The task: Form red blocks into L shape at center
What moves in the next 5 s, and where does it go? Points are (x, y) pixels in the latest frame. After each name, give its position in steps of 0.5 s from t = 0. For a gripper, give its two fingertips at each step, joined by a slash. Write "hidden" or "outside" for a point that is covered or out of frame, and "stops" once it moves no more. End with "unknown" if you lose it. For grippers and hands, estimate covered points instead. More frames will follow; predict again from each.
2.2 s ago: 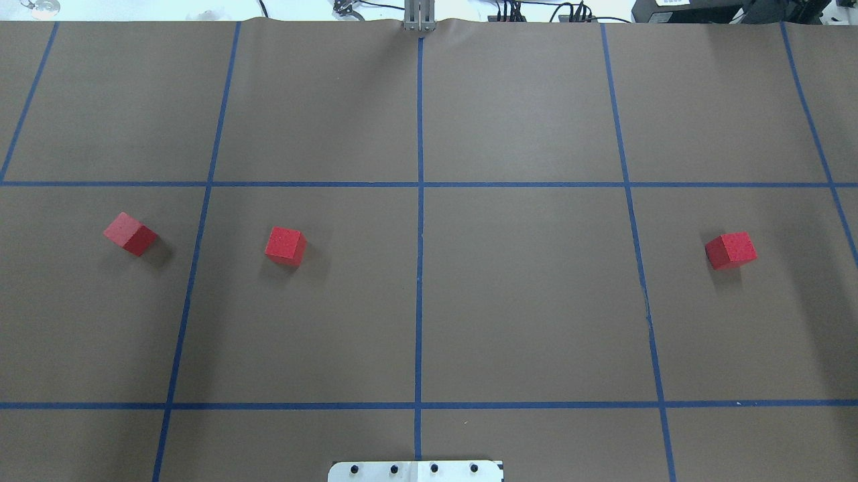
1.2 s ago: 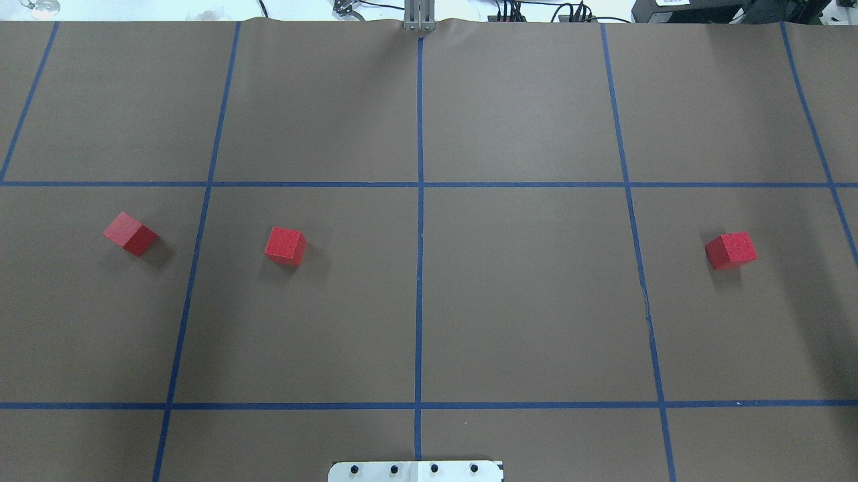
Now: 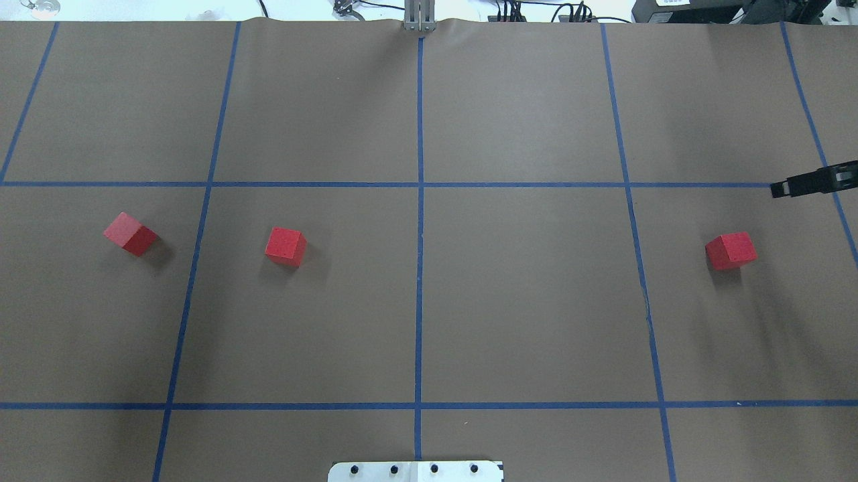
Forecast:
red cube: (731, 250) (731, 250) (731, 250) (730, 250) (717, 238) (633, 224) (487, 227) (454, 252) (420, 278) (416, 284) (416, 284)
robot's right gripper: (780, 189)/(822, 180) (734, 227)/(780, 219) (716, 244)/(762, 236) (714, 253)/(752, 245) (699, 235)/(725, 230) (585, 192)/(616, 190) (452, 228)/(483, 231) (408, 269)/(438, 271) (400, 280)/(430, 281) (392, 275)/(441, 278) (413, 222)/(469, 226)

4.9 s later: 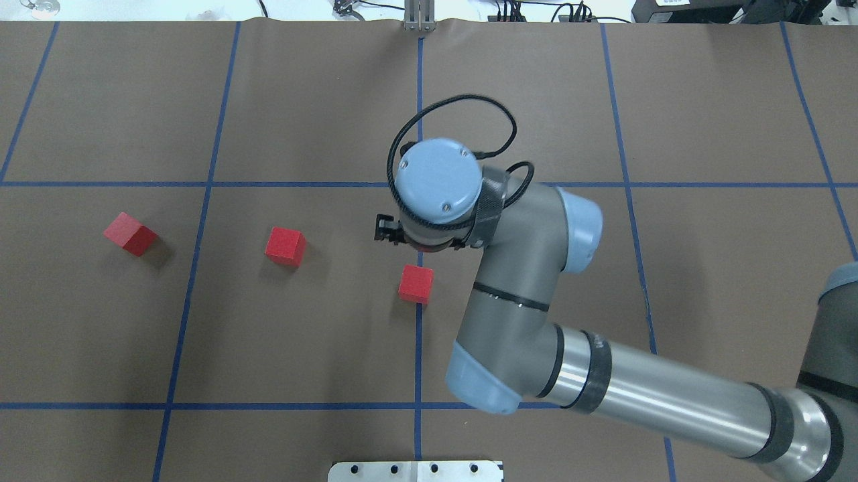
red cube: (284, 246) (284, 246) (284, 246) (284, 246) (284, 246) (285, 246) (290, 246) (334, 231) (390, 212) (411, 220) (422, 234)
robot's left gripper: outside outside (64, 155)/(106, 172) (201, 190)/(247, 204) (270, 219)/(316, 228) (267, 237)/(312, 246) (279, 244)/(306, 249) (309, 236)/(337, 238) (380, 211)/(409, 213) (406, 212)/(435, 213) (413, 235)/(441, 237)
robot's right gripper: (398, 244)/(452, 248) (529, 133)/(587, 133) (744, 105)/(800, 92) outside outside stops

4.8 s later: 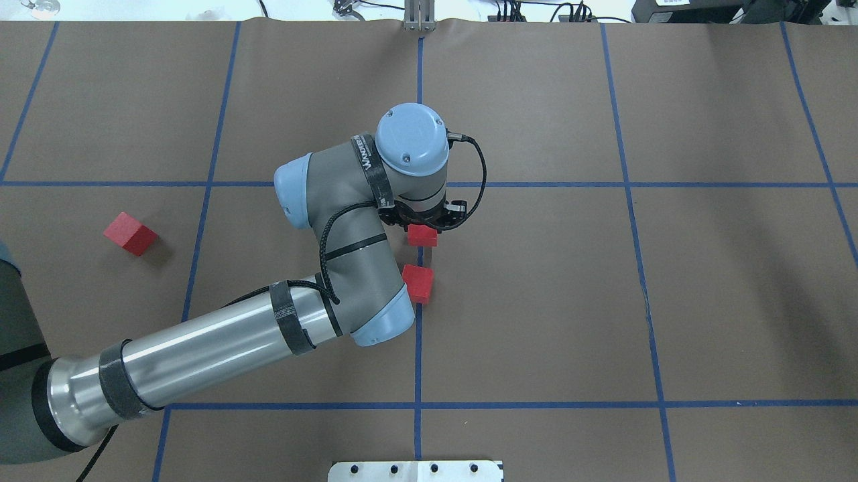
red cube: (422, 229) (421, 240) (421, 247) (421, 253) (420, 259) (417, 262) (416, 265) stops
robot's left gripper: (411, 227)/(440, 228) (413, 240)/(441, 242) (410, 244)/(438, 246) (411, 253)/(439, 255) (410, 259)/(438, 261) (405, 263)/(433, 265) (404, 266)/(433, 269) (405, 269)/(434, 272) (406, 269)/(434, 272) (397, 268)/(441, 272) (383, 266)/(436, 272)

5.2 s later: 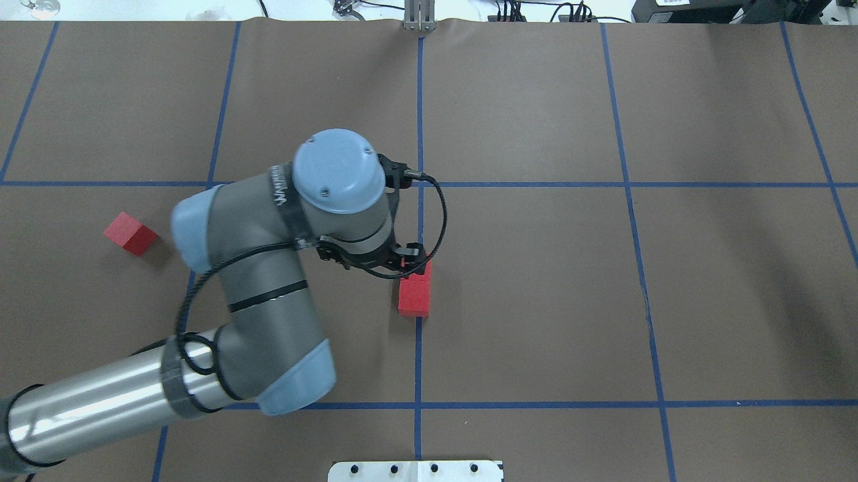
red cube: (130, 233) (130, 233) (130, 233) (130, 233) (140, 227) (161, 215) (182, 202) (210, 195) (246, 194) (282, 194) (325, 217)
robot's left gripper: (352, 264)/(405, 273) (194, 229)/(242, 252) (109, 210)/(148, 241) (108, 212)/(143, 241) (108, 217)/(144, 243) (128, 240)/(148, 254) (156, 218)/(175, 232) (207, 174)/(223, 192) (234, 165)/(247, 186) (275, 183)/(283, 208) (325, 212)/(327, 240)

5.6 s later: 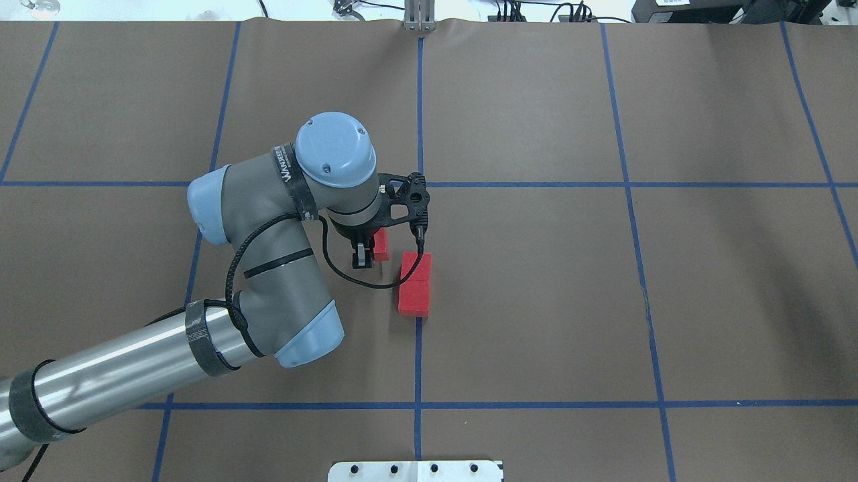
red cube: (374, 244) (379, 250) (383, 263) (385, 267) stops
robot's left gripper: (369, 230)/(369, 258) (380, 242)/(380, 270) (382, 250)/(381, 277) (382, 253)/(382, 280) (385, 258)/(384, 285) (385, 261)/(385, 288) (385, 261)/(384, 288) (385, 259)/(384, 290) (384, 230)/(384, 280) (310, 183)/(316, 231) (146, 177)/(185, 202)

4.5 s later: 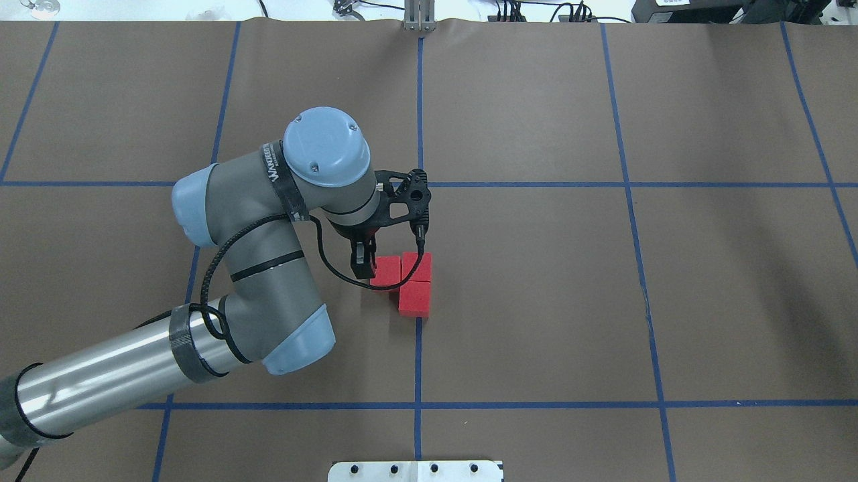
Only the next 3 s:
robot's left gripper: (315, 186)/(321, 234) (155, 177)/(192, 203) outside outside outside outside outside

